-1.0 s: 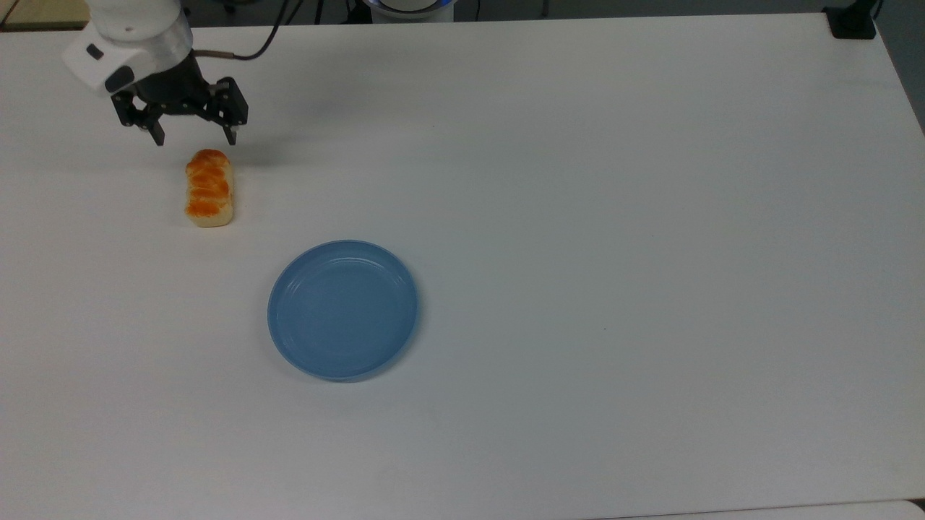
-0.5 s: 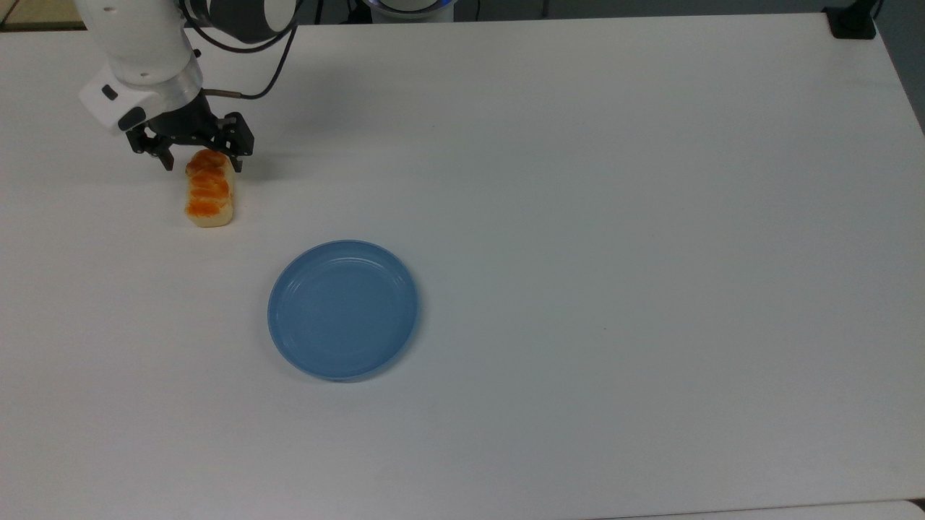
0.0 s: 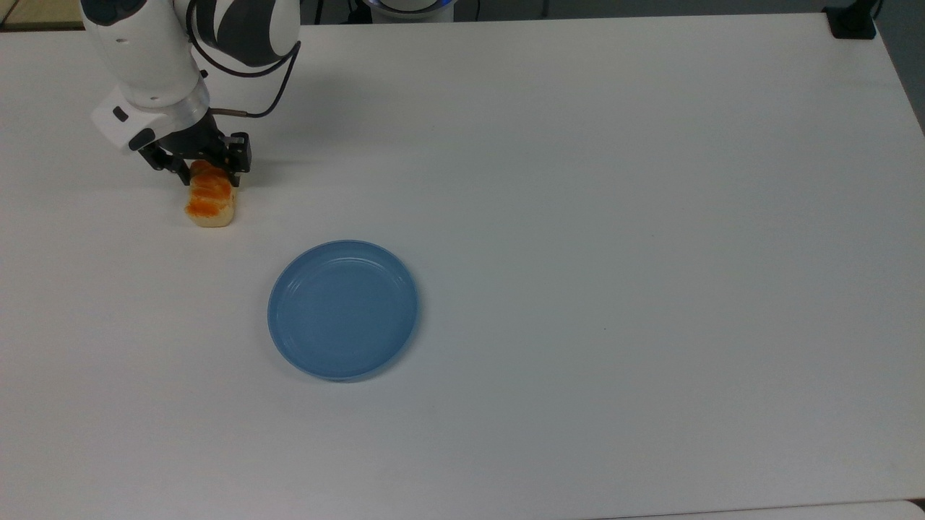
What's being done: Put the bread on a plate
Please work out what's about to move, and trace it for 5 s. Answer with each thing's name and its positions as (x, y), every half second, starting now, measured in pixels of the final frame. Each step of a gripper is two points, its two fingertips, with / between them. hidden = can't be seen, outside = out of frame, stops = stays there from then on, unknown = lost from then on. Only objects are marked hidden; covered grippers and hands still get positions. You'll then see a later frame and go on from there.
golden bread roll: (210, 188) (208, 185) (229, 179) (285, 204) (318, 249) (339, 286) (350, 298) stops
gripper: (190, 184)/(235, 185) (196, 183)/(225, 183) (194, 150)/(226, 153) (264, 168)/(299, 175) (312, 240)/(344, 247) (331, 280)/(363, 290) (317, 279)/(375, 299) (292, 236)/(359, 261) (266, 50)/(346, 74) outside/(337, 4) (225, 28)/(309, 40)

